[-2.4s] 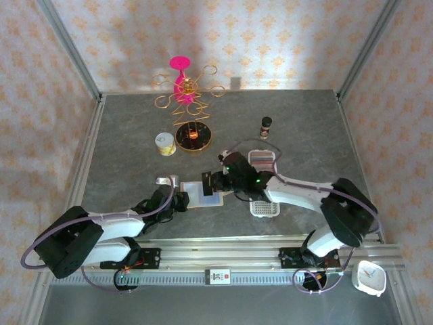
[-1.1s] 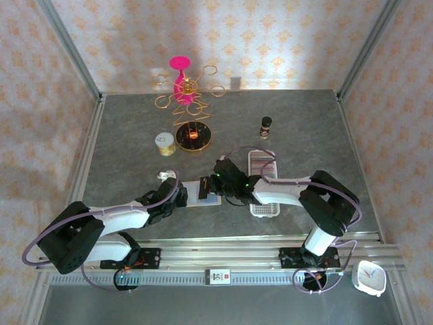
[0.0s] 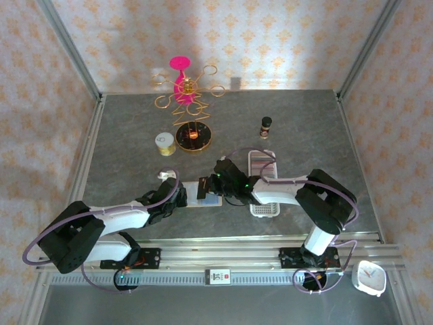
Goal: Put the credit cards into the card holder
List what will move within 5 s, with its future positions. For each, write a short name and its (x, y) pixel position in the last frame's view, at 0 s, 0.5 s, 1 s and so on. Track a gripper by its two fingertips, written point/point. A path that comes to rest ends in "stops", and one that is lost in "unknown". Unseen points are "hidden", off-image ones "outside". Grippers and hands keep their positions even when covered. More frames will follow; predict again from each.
black credit card: (202, 188) (201, 192) (202, 195) (199, 195) (196, 196) stops
robot's right gripper: (206, 185)/(207, 185) (206, 190)/(206, 190) (209, 194)/(209, 194) (205, 194)/(205, 194) (202, 193)/(202, 193) (200, 193)/(200, 193) (199, 193)/(203, 194) (209, 192)/(216, 193) (210, 193)/(218, 195) (202, 192)/(211, 194) (200, 192)/(209, 194)

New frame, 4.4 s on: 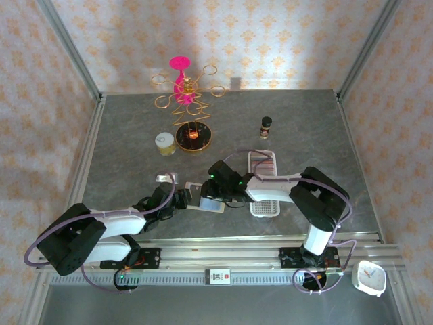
robot's right gripper: (204, 193)/(212, 194) (201, 192)/(209, 194) (198, 190)/(206, 192) (194, 187)/(202, 189) (192, 182)/(200, 184) (211, 191)/(221, 193) (204, 192)/(214, 194) (198, 190)/(207, 193) (195, 188)/(204, 191) (192, 186)/(202, 190) (187, 184)/(203, 190)

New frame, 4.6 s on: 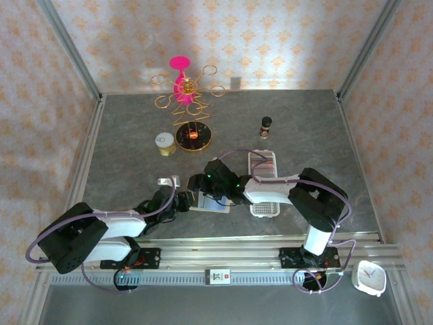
robot's left gripper: (189, 196)/(192, 195) (190, 197)/(193, 197) (187, 201)/(192, 200) (179, 195)/(187, 193) (184, 193)/(192, 192) (186, 192)/(194, 191) (186, 194)/(194, 193) stops
robot's right gripper: (190, 185)/(202, 190) (185, 183)/(200, 189) (185, 175)/(200, 181) (223, 174)/(240, 158) (269, 191)/(275, 170) (262, 191)/(264, 172) (260, 191)/(260, 179) (261, 189)/(261, 183) (262, 187)/(262, 184) (262, 185)/(262, 184) (263, 184)/(263, 183)

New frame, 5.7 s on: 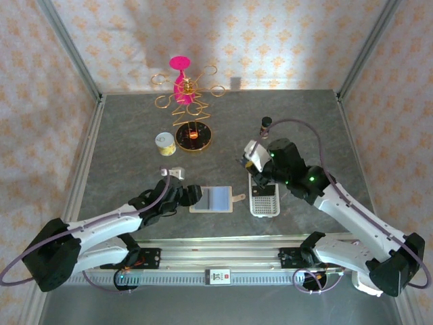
black credit card: (244, 164) (229, 187) (220, 192) (215, 192) (213, 192) (212, 192) (211, 192) (210, 195) (210, 199) (210, 200) (205, 199)
robot's right gripper: (248, 165)/(249, 165) (232, 183)/(233, 183) (223, 187)/(223, 187) (220, 189)/(220, 189) (217, 187)/(217, 187) (218, 187)/(219, 187) (217, 189)/(217, 189) (216, 193)/(216, 193) (217, 197)/(217, 197) (215, 198)/(215, 198) (211, 196)/(211, 196)

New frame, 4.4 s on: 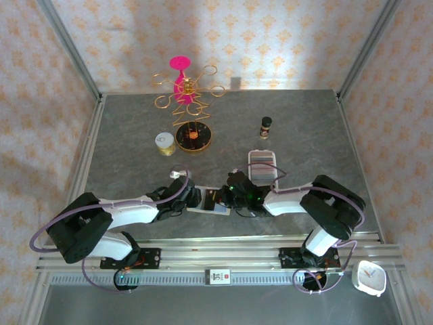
black credit card: (210, 200) (206, 199) (202, 198) stops
robot's left gripper: (191, 195)/(199, 194) (191, 195)/(199, 194) (191, 195)/(198, 194) (191, 195)/(198, 194) (191, 195)/(198, 194) (191, 195)/(198, 194) (191, 195)/(197, 195) (191, 195)/(196, 195) (191, 195)/(196, 195) (190, 195)/(197, 193) (182, 197)/(191, 193)
robot's right gripper: (215, 198)/(215, 198) (212, 197)/(212, 197) (207, 195)/(207, 195) (206, 193)/(209, 194) (217, 192)/(225, 195) (217, 197)/(225, 199) (209, 196)/(218, 198) (204, 194)/(213, 197) (199, 192)/(207, 195) (195, 190)/(203, 193) (192, 190)/(199, 193)

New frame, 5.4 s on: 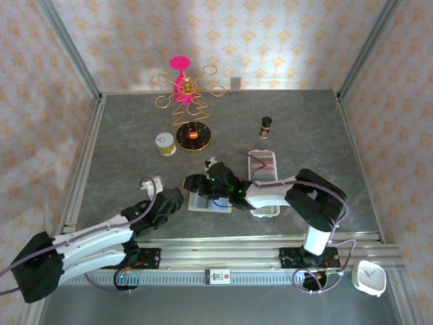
black credit card: hidden hidden hidden hidden hidden hidden (262, 190) (254, 180) (238, 173) (222, 188) (213, 195)
robot's left gripper: (166, 196)/(177, 191) (177, 188)/(190, 186) (185, 191)/(197, 191) (186, 195)/(198, 195) (185, 195)/(197, 196) (187, 196)/(198, 196) (185, 198)/(198, 198) (182, 197)/(198, 197) (185, 196)/(200, 197) (189, 196)/(201, 197) (190, 196)/(199, 197)
robot's right gripper: (184, 183)/(193, 187) (218, 160)/(234, 151) (260, 192)/(266, 174) (264, 194)/(265, 177) (261, 190)/(261, 180) (261, 187)/(262, 179) (262, 185)/(263, 182) (258, 185)/(258, 184) (245, 162)/(245, 162) (224, 190)/(224, 190) (215, 193)/(215, 193)

